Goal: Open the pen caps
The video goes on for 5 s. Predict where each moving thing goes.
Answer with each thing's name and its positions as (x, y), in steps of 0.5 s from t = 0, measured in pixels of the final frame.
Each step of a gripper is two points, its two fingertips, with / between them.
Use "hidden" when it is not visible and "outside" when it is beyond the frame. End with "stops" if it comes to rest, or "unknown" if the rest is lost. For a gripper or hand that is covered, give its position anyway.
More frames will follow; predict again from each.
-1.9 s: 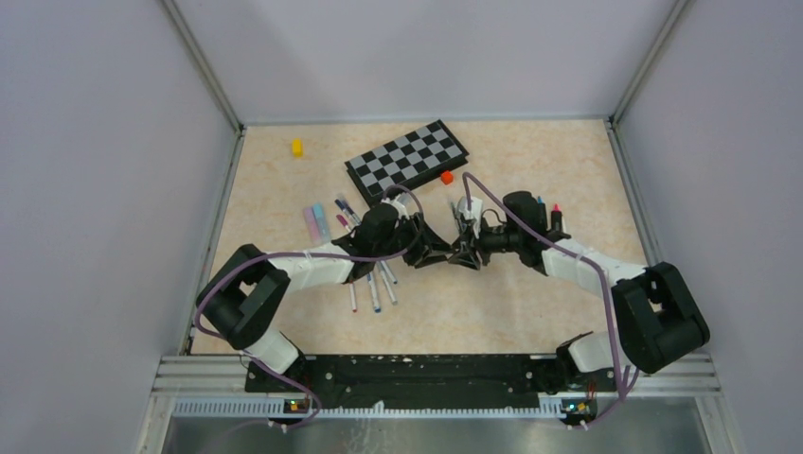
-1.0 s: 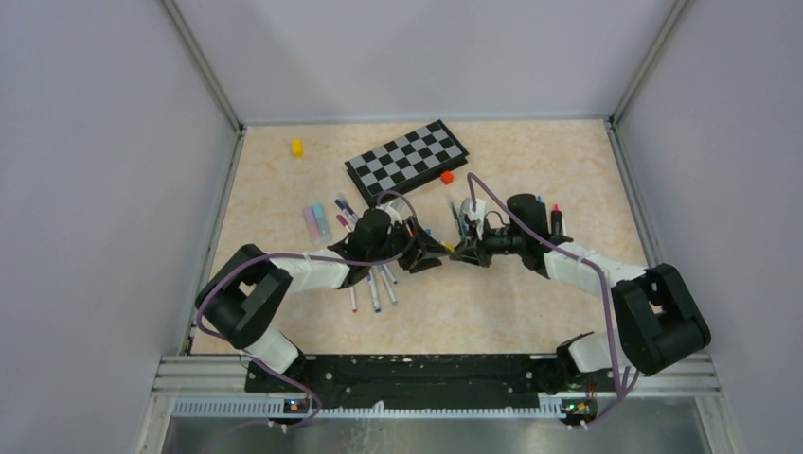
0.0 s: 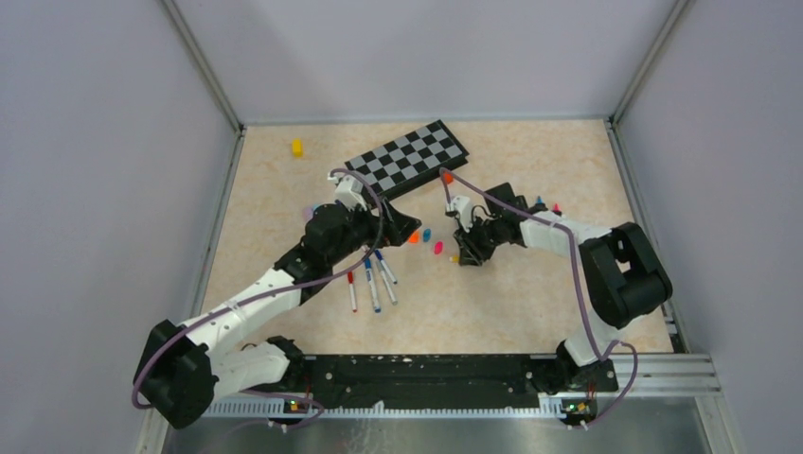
thin dark green pen: (457, 218) (457, 218) (457, 218) (451, 222) (445, 225) stops
thin blue pen: (465, 235) (465, 235) (465, 235) (462, 230) (459, 225) (456, 227) (453, 235) (452, 239) (456, 241) (457, 244) (482, 246)
clear pen cap: hidden (450, 201) (450, 201) (441, 207) (432, 214) (427, 218) hidden hidden hidden (427, 218) (427, 218)
robot's left gripper: (394, 222)/(419, 221) (387, 224)/(413, 226) (387, 225)/(412, 226) (389, 228)/(414, 229) (417, 241)/(434, 241) (430, 228)/(446, 224) (431, 217)/(443, 213) (437, 212)/(438, 212) (445, 217)/(446, 216) (372, 156)/(373, 155) (383, 174)/(383, 174)
robot's right gripper: (459, 262)/(463, 255) (465, 236)/(472, 230) (466, 240)/(472, 235) (474, 231)/(474, 231) (477, 226)/(477, 226) (457, 231)/(457, 231) (452, 235)/(452, 235) (451, 239)/(451, 239) (450, 246)/(452, 242) (450, 248)/(450, 248) (480, 248)/(481, 247)

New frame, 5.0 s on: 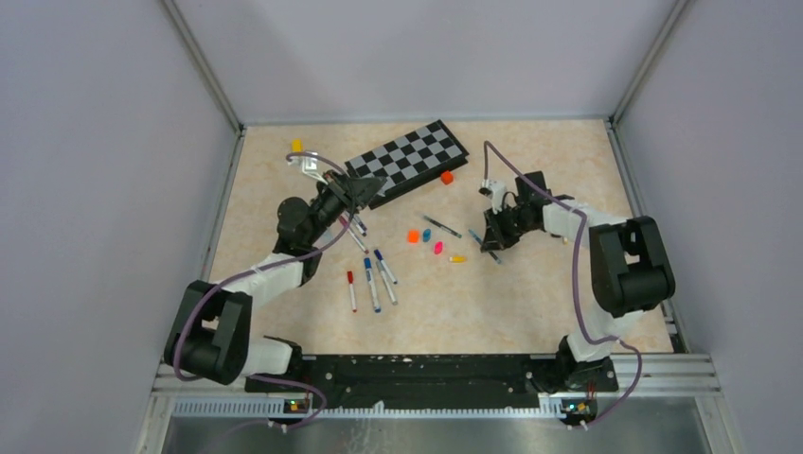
robot's left gripper: (384, 178)/(385, 177) (413, 209)/(414, 209) (436, 226)/(437, 226) (455, 230)/(455, 230) (464, 224)/(465, 224) (468, 225)/(469, 225) (467, 223)/(468, 223) (467, 220)/(467, 220) (458, 218)/(459, 218) stops
robot's right gripper: (482, 248)/(482, 248) (482, 250)/(488, 247) (480, 246)/(485, 241) (467, 253)/(468, 243) (453, 250)/(454, 244) (451, 241)/(452, 239) (451, 239)/(451, 237) stops

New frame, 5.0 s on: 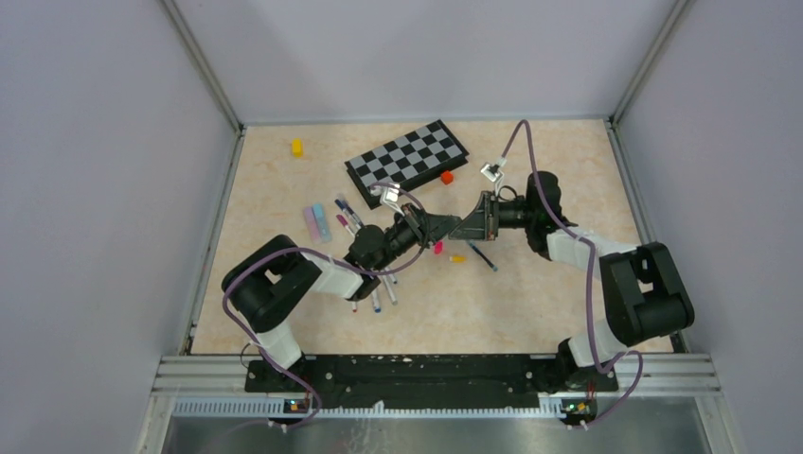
robot's left gripper: (460, 218)/(461, 218) (444, 207)/(458, 210) (397, 201)/(417, 208) (400, 215)/(416, 222) (402, 220)/(417, 226) (404, 222)/(418, 228) (405, 223)/(419, 229) (405, 224)/(419, 228) (407, 224)/(420, 228) (406, 225)/(419, 229) (390, 212)/(407, 220)
robot's right gripper: (448, 234)/(448, 234) (451, 239)/(451, 238) (524, 216)/(525, 215) (570, 219)/(572, 219) (558, 222)/(559, 222) (529, 232)/(530, 231) (499, 245)/(500, 244) (475, 256)/(476, 255) (474, 259)/(476, 255) (469, 259)/(472, 253) (443, 225)/(446, 216)

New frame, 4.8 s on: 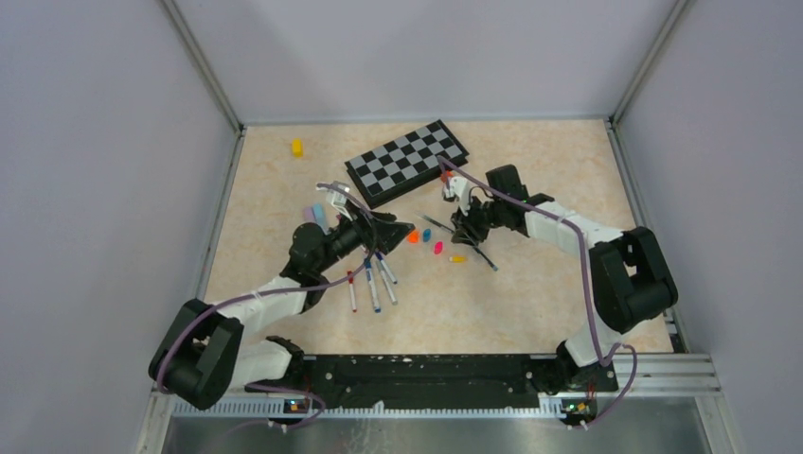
thin dark green pen: (442, 227) (442, 227) (444, 223) (449, 219) (450, 218) (448, 220) (446, 223) (449, 224) (452, 226) (452, 240) (536, 213)
clear pen cap: (427, 218) (427, 218) (428, 217) (432, 214) (434, 209) (433, 207) (431, 210) (433, 211) (435, 212) (392, 177) (397, 191)
robot's left gripper: (396, 215)/(412, 224) (384, 212)/(402, 219) (379, 216)/(397, 221) (380, 218)/(397, 222) (394, 229)/(405, 226) (417, 207)/(429, 204) (425, 202)/(431, 200) (432, 202)/(432, 202) (438, 204)/(438, 204) (395, 175)/(396, 175) (393, 183)/(393, 183)
robot's right gripper: (451, 239)/(454, 231) (441, 222)/(443, 215) (441, 226)/(442, 223) (446, 218)/(447, 217) (452, 208)/(452, 207) (445, 222)/(445, 221) (443, 222)/(443, 221) (443, 225)/(445, 219) (442, 228)/(443, 223) (447, 242)/(447, 242) (523, 211)/(523, 211)

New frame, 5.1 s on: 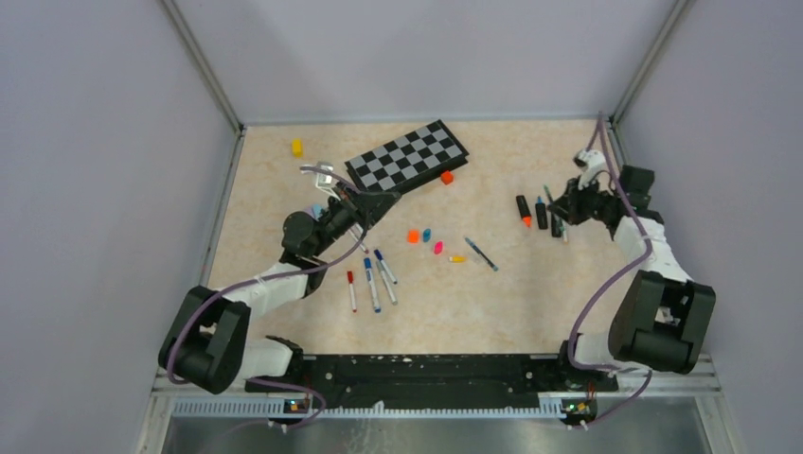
thin dark green pen: (555, 207) (574, 225) (579, 230) (578, 231) (578, 231) (578, 231) (578, 231) (578, 231) (578, 231) hidden (578, 231)
clear pen cap: (399, 194) (428, 231) (444, 244) (464, 251) hidden hidden (474, 258) stops
robot's left gripper: (399, 192)/(399, 193) (431, 232)/(431, 233) (443, 243)/(443, 243) (462, 249)/(462, 250) (492, 254)/(493, 254) (504, 250)/(505, 250) (501, 254)/(507, 254) (497, 250)/(504, 251) (465, 216)/(484, 226) (402, 252)/(431, 266) (399, 243)/(429, 256)
robot's right gripper: (548, 206)/(548, 206) (576, 226)/(578, 226) (572, 225)/(579, 226) (571, 226)/(580, 227) (571, 227)/(582, 227) (574, 217)/(586, 216) (574, 210)/(586, 209) (570, 209)/(582, 208) (531, 226)/(539, 216) (477, 265)/(479, 253) (479, 251)/(483, 243)

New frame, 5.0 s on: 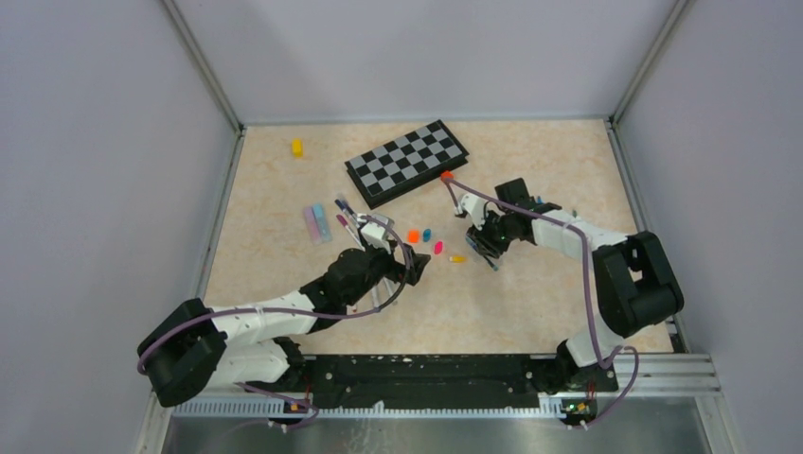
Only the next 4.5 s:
thin blue pen: (482, 253) (483, 251) (482, 248) (487, 243) (540, 214) (570, 219) (573, 234) stops
robot's left gripper: (399, 243)/(429, 255) (399, 244)/(429, 256) (397, 242)/(427, 253) (396, 241)/(426, 253) (396, 241)/(426, 252) (392, 241)/(422, 253) (391, 241)/(421, 252) (390, 241)/(420, 253) (382, 246)/(414, 257) (374, 256)/(394, 253)
robot's right gripper: (479, 251)/(483, 243) (479, 253)/(483, 247) (478, 246)/(478, 245) (472, 245)/(472, 245) (527, 208)/(527, 208) (570, 216)/(570, 216) (570, 230)/(572, 230) (567, 230)/(573, 230) (544, 209)/(551, 205) (502, 234)/(508, 225)

